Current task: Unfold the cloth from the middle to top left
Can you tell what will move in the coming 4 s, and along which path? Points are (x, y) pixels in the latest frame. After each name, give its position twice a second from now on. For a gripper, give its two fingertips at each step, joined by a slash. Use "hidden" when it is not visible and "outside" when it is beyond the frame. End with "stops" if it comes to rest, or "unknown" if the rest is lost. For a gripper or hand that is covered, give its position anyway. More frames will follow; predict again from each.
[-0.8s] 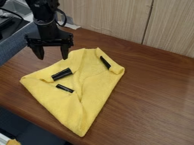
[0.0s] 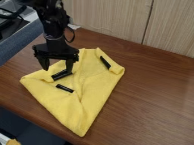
yellow cloth with black tape: (76, 87) (76, 87) (75, 87) (74, 86) (66, 75) (62, 69) stops
black robot gripper: (46, 71)/(69, 73) (54, 75)/(67, 77) (58, 77)/(64, 78) (54, 66)/(57, 67) (46, 51)/(49, 51) (43, 48)/(47, 48) (37, 50)/(48, 50) (31, 43)/(51, 43) (30, 37)/(53, 36)

